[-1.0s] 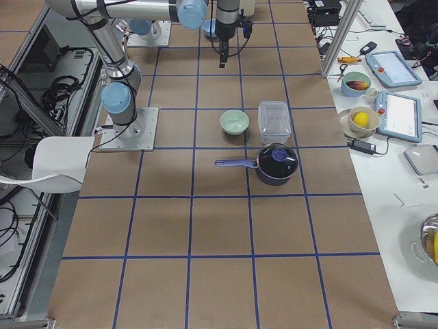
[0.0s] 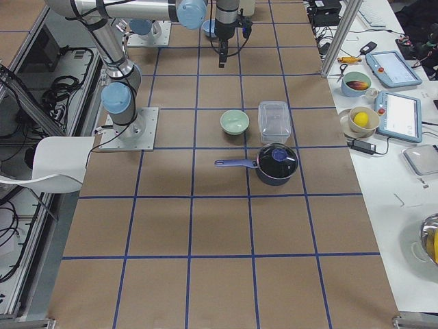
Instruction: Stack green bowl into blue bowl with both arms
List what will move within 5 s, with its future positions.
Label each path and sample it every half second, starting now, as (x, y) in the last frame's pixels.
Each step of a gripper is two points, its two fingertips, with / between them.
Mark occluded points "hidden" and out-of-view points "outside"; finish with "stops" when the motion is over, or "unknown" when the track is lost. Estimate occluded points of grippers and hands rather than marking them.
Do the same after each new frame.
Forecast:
green bowl: (234, 122) (234, 122) (234, 122) (234, 122) (234, 122) (234, 122) (234, 122) hidden hidden hidden (242, 56)
blue bowl: (213, 28) (213, 28) (213, 28) (213, 28) (219, 35) (228, 45) (238, 56) hidden hidden hidden (241, 66)
left gripper: outside outside outside (214, 36)/(215, 32) (220, 43)/(221, 39) (230, 54)/(230, 50) (239, 64)/(239, 61) (242, 55)/(242, 52) (244, 41)/(244, 38) (246, 27)/(246, 24) outside
right gripper: (221, 68)/(222, 64) (226, 79)/(227, 75) (233, 101)/(234, 97) (240, 123)/(242, 119) (241, 132)/(243, 128) (239, 134)/(240, 130) (237, 135)/(238, 131) (240, 125)/(241, 121) (244, 111)/(244, 107) (248, 97)/(248, 94) (248, 75)/(248, 71)

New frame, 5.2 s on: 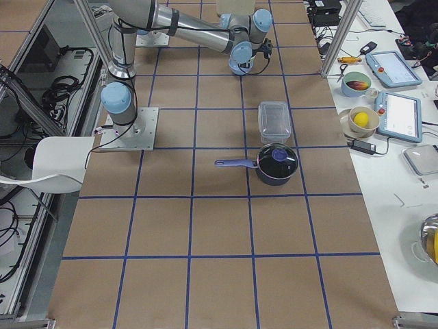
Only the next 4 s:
right gripper: (247, 64)/(247, 61) (247, 67)/(247, 64) (246, 71)/(246, 67) (247, 70)/(246, 66) (248, 70)/(246, 65) (247, 68)/(245, 64) (239, 65)/(238, 60) (231, 61)/(231, 57) (224, 58)/(225, 54)

